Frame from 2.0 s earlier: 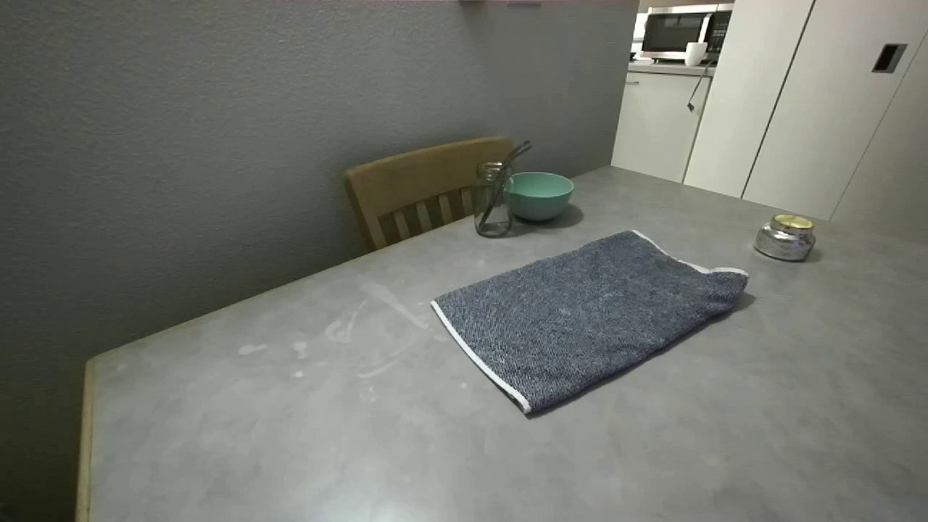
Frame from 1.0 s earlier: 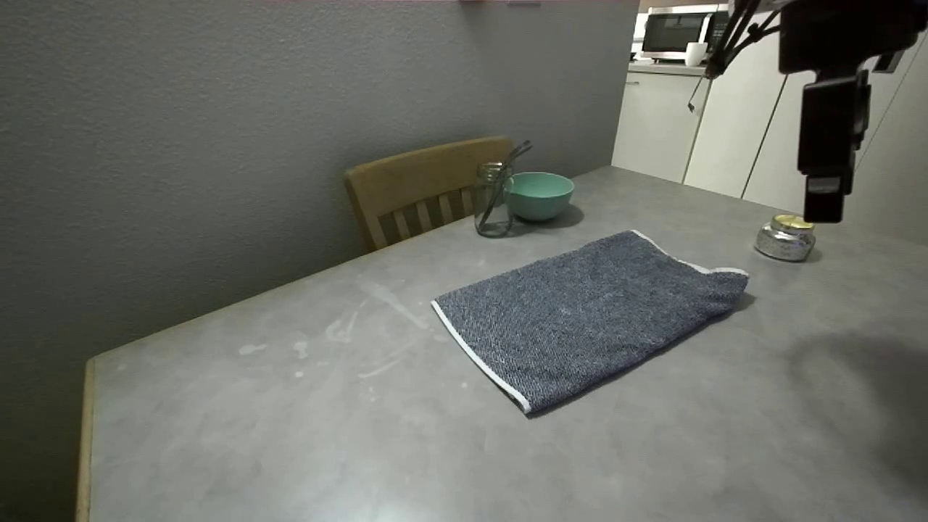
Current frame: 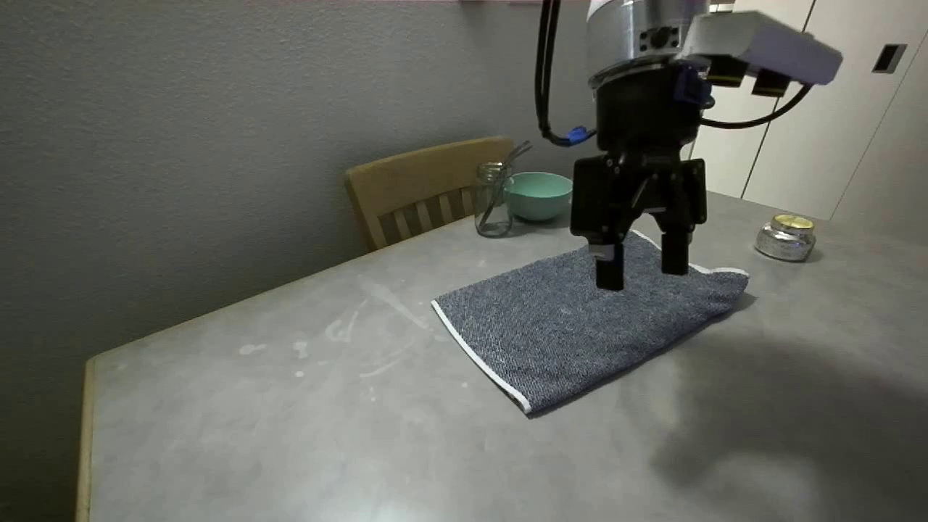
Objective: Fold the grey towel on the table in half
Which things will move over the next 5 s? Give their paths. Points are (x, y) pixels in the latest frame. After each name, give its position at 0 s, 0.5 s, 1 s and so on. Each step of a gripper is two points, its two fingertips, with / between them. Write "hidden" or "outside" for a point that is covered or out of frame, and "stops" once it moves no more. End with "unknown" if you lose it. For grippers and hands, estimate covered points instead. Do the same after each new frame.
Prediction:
gripper: (669, 272)/(612, 287) (667, 271)/(605, 286) (611, 297)/(544, 320) (559, 304)/(502, 340) (540, 306)/(487, 345) (518, 288)/(477, 337) (516, 287)/(473, 334) (532, 306)/(476, 337) (520, 311)/(461, 339) (510, 327)/(456, 359) (508, 324)/(456, 359)

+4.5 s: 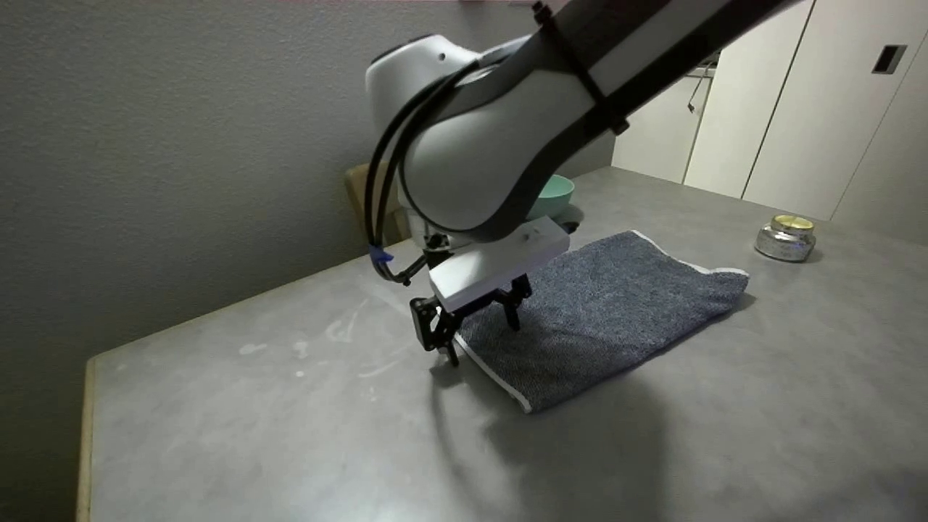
grey towel: (586, 313) (586, 313) (586, 313) (587, 313) (589, 312) (586, 314) (567, 326) (548, 332) (551, 324) (564, 310) (577, 295)
gripper: (510, 326)/(456, 358) (508, 325)/(456, 359) (517, 312)/(470, 355) (523, 303)/(481, 348) (517, 319)/(497, 341) (510, 333)/(506, 338) (488, 347)/(484, 353) (464, 356)/(461, 362) (459, 338)/(456, 344) (476, 284)/(473, 290) (535, 239)/(532, 244)

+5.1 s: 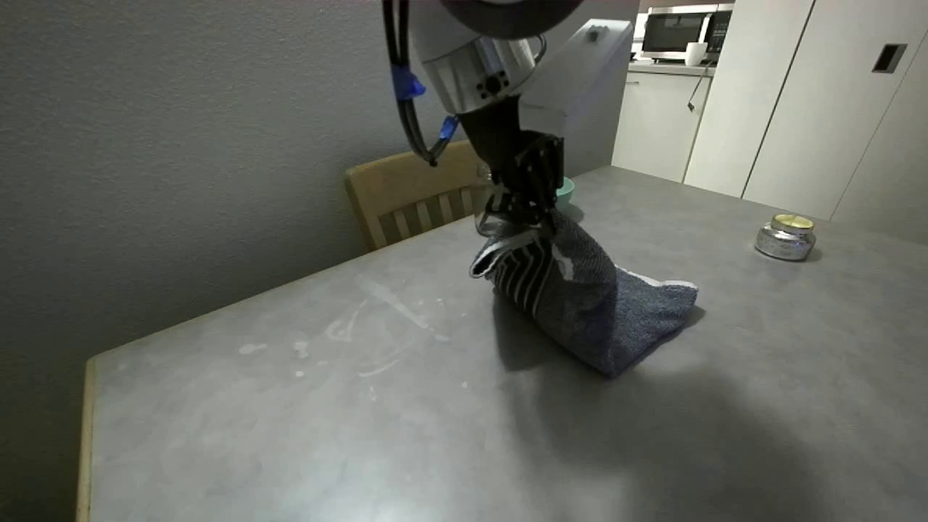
grey towel: (580, 291) (591, 292) (602, 293) stops
gripper: (552, 229)/(549, 234) (601, 222)/(599, 227) (613, 238)/(610, 242) (631, 223)/(615, 250) (630, 189)/(604, 242) (625, 115)/(596, 192) (620, 183)/(593, 214) (587, 267)/(587, 267) (538, 284)/(538, 284) (569, 292)/(569, 293) (621, 263)/(620, 263)

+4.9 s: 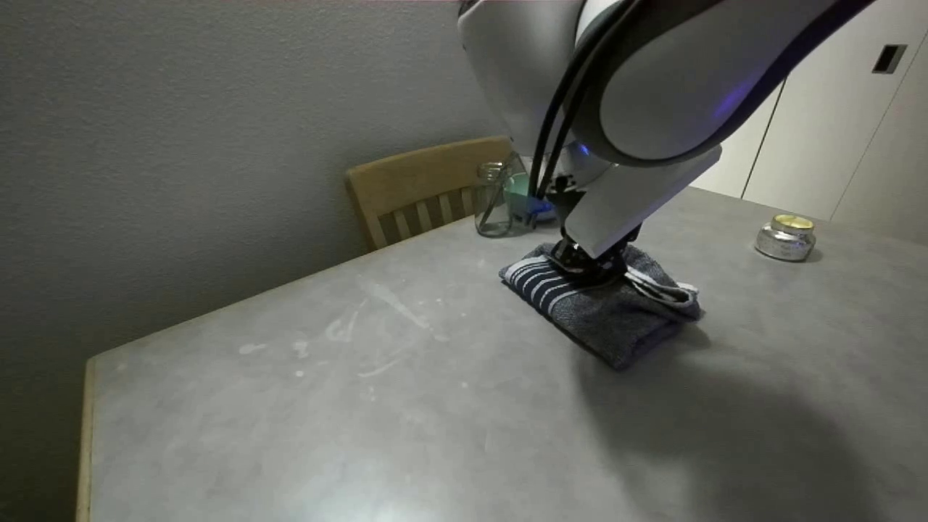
grey towel: (606, 297) (606, 297) (606, 297) (606, 297) (606, 297) (606, 297) (606, 297) (607, 298) (599, 303) (580, 308) (550, 320)
gripper: (615, 270)/(615, 270) (620, 259)/(620, 260) (636, 246)/(636, 246) (633, 257)/(633, 257) (569, 243)/(569, 243) (543, 273)/(542, 273) (572, 281)/(571, 281) (614, 293)/(613, 294) (600, 331)/(599, 331) (551, 327)/(550, 328) (483, 343)/(483, 344)

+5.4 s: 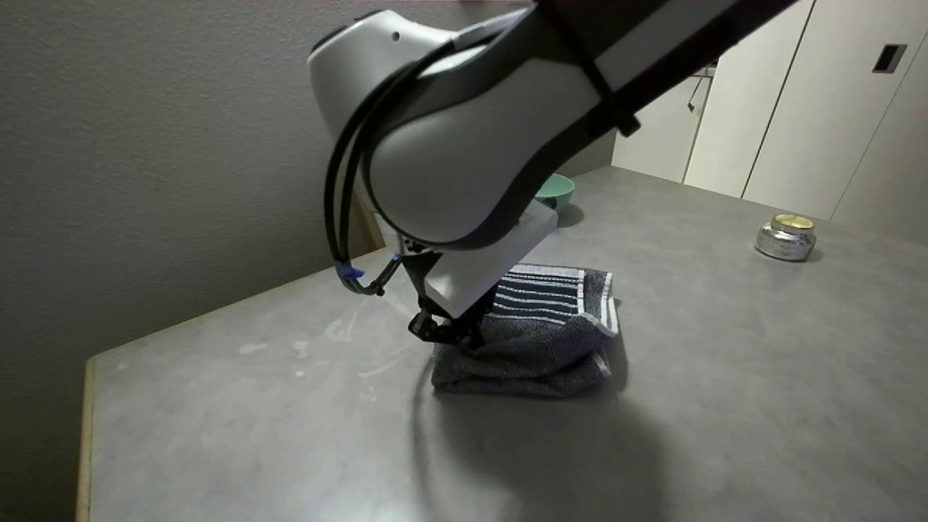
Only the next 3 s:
grey towel: (526, 329) (526, 329) (523, 344) (554, 356) (572, 362) stops
gripper: (475, 345)/(475, 345) (469, 341)/(469, 342) (475, 370)/(475, 371) (541, 395)/(541, 395) (605, 391)/(605, 391) (594, 338)/(587, 353) (584, 273)/(559, 317)

